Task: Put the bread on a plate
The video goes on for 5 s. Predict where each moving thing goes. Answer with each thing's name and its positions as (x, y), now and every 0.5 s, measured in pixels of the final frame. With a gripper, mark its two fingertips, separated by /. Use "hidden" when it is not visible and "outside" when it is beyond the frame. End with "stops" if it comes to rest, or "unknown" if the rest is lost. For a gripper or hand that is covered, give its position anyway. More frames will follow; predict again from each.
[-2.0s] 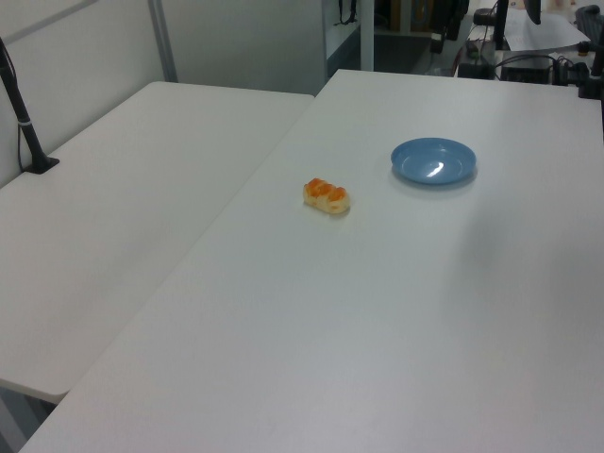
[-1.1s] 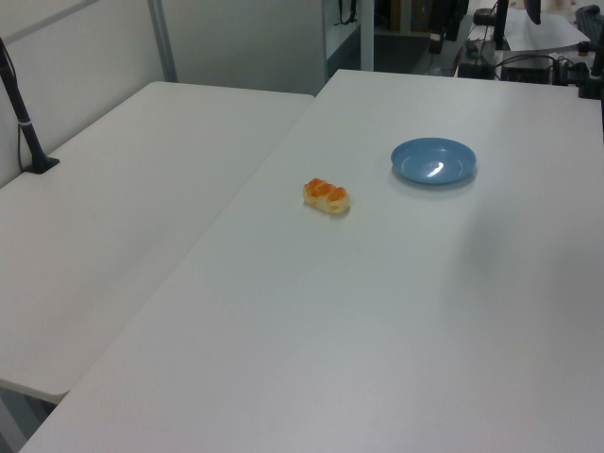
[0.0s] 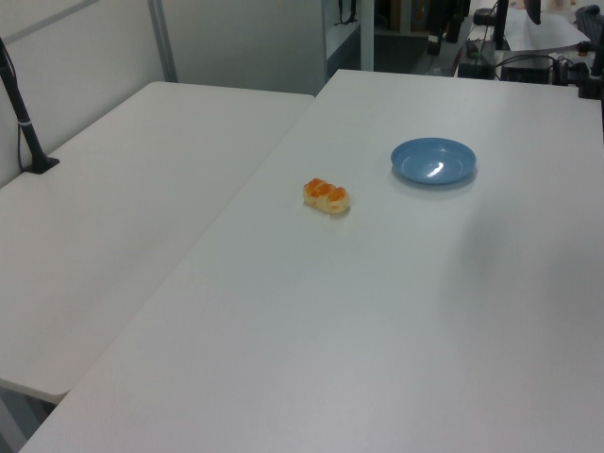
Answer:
bread roll: (327, 196) (327, 196) (327, 196) (327, 196) (327, 196) (327, 196) (327, 196) (327, 196) (327, 196) (327, 196) (324, 184)
gripper: (451, 42)/(433, 54) (452, 44)/(432, 55) (440, 59)/(420, 71) (403, 88)/(381, 102) (371, 115)/(346, 130) (359, 142)/(333, 159) (353, 170)/(327, 188) (351, 183)/(325, 201) (349, 191)/(328, 208) (344, 195)/(331, 206) (341, 190)/(329, 199)

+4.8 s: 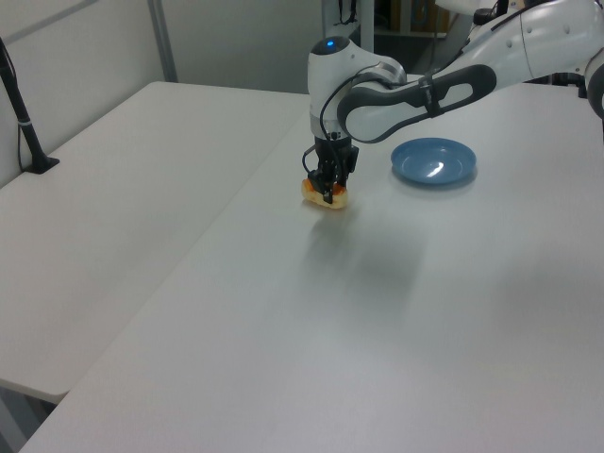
bread roll: (325, 193) (326, 164) (368, 74) (406, 69) (431, 76) (419, 121) (429, 144) (432, 155) stops
gripper: (342, 192)/(329, 201) (340, 165)/(327, 174) (387, 73)/(375, 80) (445, 38)/(436, 45) (446, 77)/(438, 85) (435, 123)/(427, 132) (445, 140)/(438, 149) (449, 141)/(436, 157) (449, 131)/(432, 151) (462, 57)/(441, 74) (460, 36)/(443, 54)

